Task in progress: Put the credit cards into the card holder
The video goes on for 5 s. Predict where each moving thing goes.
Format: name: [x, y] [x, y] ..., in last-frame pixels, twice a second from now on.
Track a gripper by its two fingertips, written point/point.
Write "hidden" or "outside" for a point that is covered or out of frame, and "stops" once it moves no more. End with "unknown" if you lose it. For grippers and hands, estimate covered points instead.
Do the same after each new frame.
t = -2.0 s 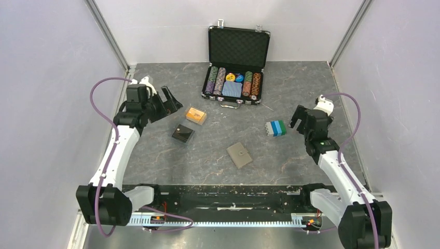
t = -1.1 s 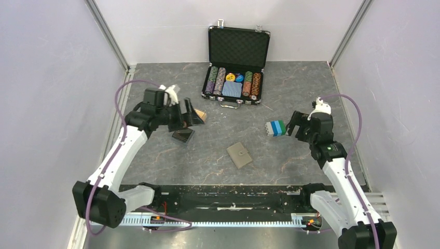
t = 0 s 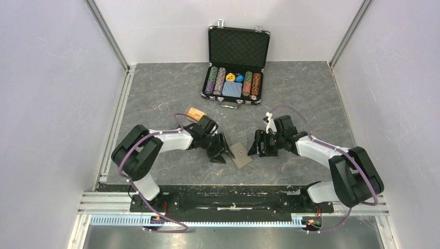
beige card holder: [239, 155] [238, 153] [235, 147] [231, 130] [228, 118] [227, 122] [223, 132] [219, 136] [217, 136] [220, 128] [222, 129]
robot's left gripper: [226, 161]/[234, 157] [232, 151]/[238, 147] [229, 145]/[239, 140] [220, 132]/[228, 125] [225, 123]/[228, 121] [226, 124]/[226, 124] [220, 136]/[220, 136] [218, 139]/[218, 139] [216, 141]/[216, 141] [218, 131]/[218, 131] [219, 134]/[219, 134]
robot's right gripper: [248, 154]/[259, 155] [243, 154]/[246, 155] [242, 147]/[242, 147] [238, 130]/[238, 130] [237, 120]/[237, 120] [237, 122]/[240, 122] [228, 123]/[238, 123] [216, 133]/[228, 130] [220, 136]/[226, 134] [237, 135]/[243, 132] [241, 126]/[249, 124]

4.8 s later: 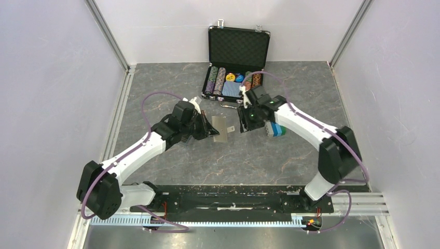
beige card holder: [221, 129] [223, 130] [224, 130] [225, 119] [221, 121] [223, 126] [224, 129] [224, 130] [225, 129] [224, 126] [226, 124]
robot's left gripper: [218, 133]/[218, 133] [222, 133]/[222, 133] [222, 134]/[222, 134] [203, 129]/[218, 125] [198, 113]/[213, 123] [212, 108]/[223, 123] [221, 111]/[228, 122] [225, 119]/[225, 119] [229, 117]/[229, 117] [216, 106]/[227, 113] [208, 119]/[221, 118]
robot's right gripper: [242, 131]/[249, 129] [233, 130]/[240, 130] [233, 132]/[233, 132] [231, 119]/[231, 119] [228, 116]/[228, 116] [227, 119]/[227, 119] [226, 119]/[226, 119] [231, 114]/[235, 109] [234, 124]/[237, 117] [232, 117]/[232, 117] [235, 114]/[235, 114]

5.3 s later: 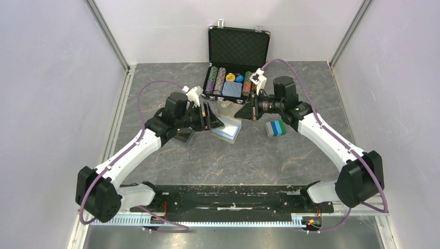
robot's left gripper: [215, 125]/[223, 124] [215, 124]/[223, 123] [213, 126]/[223, 125] [216, 126]/[222, 126] [220, 116]/[228, 116] [227, 111]/[231, 111] [227, 115]/[229, 115] [217, 115]/[225, 117] [222, 108]/[226, 108] [229, 110]/[231, 111] [213, 110]/[221, 111]

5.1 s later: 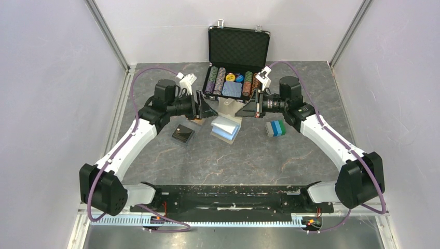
beige card holder: [228, 122] [228, 122] [228, 122] [228, 122] [228, 122] [228, 122] [229, 122] [228, 121] [228, 120] [226, 123] [223, 130]
robot's left gripper: [210, 114]/[218, 114] [218, 114]/[222, 114] [219, 111]/[223, 111] [211, 126]/[217, 125] [214, 124]/[219, 123] [221, 114]/[224, 114] [228, 117]/[231, 119] [219, 115]/[228, 119] [222, 109]/[229, 114] [226, 110]/[227, 110] [223, 116]/[223, 116]

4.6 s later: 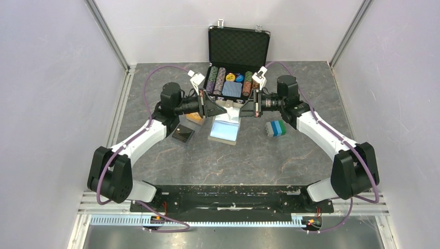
beige card holder: [225, 124] [223, 131] [220, 137] [220, 138] [221, 138] [232, 141] [243, 146] stops
robot's left gripper: [226, 111]/[226, 111] [223, 117]/[223, 117] [222, 125]/[222, 125] [223, 127]/[223, 127] [203, 114]/[216, 117] [195, 119]/[210, 120] [194, 125]/[209, 124] [190, 126]/[207, 124] [191, 131]/[207, 129] [217, 140]/[225, 139] [239, 148]/[240, 147]
robot's right gripper: [234, 115]/[234, 115] [238, 119]/[242, 118] [239, 125]/[242, 122] [227, 131]/[228, 130] [228, 130]/[228, 130] [238, 138]/[238, 138] [251, 145]/[251, 146] [252, 143]/[260, 148] [250, 127]/[255, 127] [244, 140]/[244, 140] [249, 143]/[249, 143]

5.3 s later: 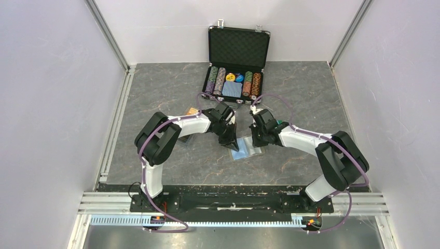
black cards in clear case: [183, 133] [183, 133] [183, 133] [183, 133] [183, 133] [183, 133] [183, 133] [185, 136] [192, 146] [196, 151] [197, 150]
robot's left gripper: [238, 150]/[238, 150] [237, 148]/[237, 148] [238, 143]/[238, 143] [239, 142]/[239, 142] [239, 142]/[239, 142] [224, 132]/[232, 131] [192, 124]/[204, 124] [197, 130]/[198, 130] [209, 146]/[211, 148] [202, 138]/[215, 143] [182, 145]/[194, 143]
robot's right gripper: [254, 144]/[254, 144] [255, 145]/[255, 145] [258, 140]/[258, 140] [263, 138]/[263, 138] [264, 139]/[264, 139] [265, 141]/[265, 141] [265, 149]/[265, 149] [260, 143]/[260, 143] [255, 137]/[255, 137] [231, 126]/[236, 125] [221, 132]/[226, 130]

